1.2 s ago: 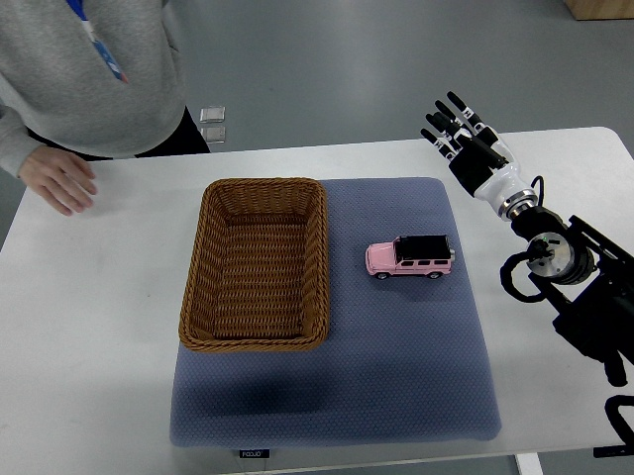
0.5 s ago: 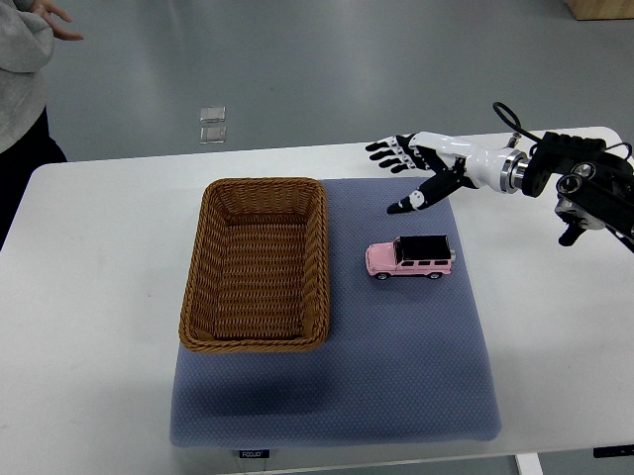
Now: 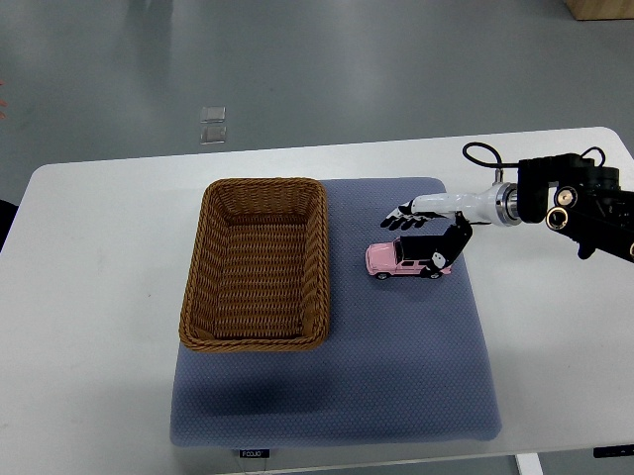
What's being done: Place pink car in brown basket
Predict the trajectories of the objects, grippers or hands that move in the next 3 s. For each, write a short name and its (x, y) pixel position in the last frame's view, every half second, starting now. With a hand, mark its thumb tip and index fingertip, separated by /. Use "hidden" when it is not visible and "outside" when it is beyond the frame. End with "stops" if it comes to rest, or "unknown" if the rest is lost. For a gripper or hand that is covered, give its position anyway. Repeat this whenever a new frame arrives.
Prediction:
pink toy car: (410, 257) (411, 260) (426, 237) (394, 204) (309, 208) (271, 240) (266, 249)
black and white robot hand: (428, 272)/(383, 225) (430, 275)/(396, 240) (441, 253)/(412, 217) (410, 221)/(384, 181) (327, 223)/(299, 182) (292, 253)/(263, 213) (281, 228)/(248, 170)

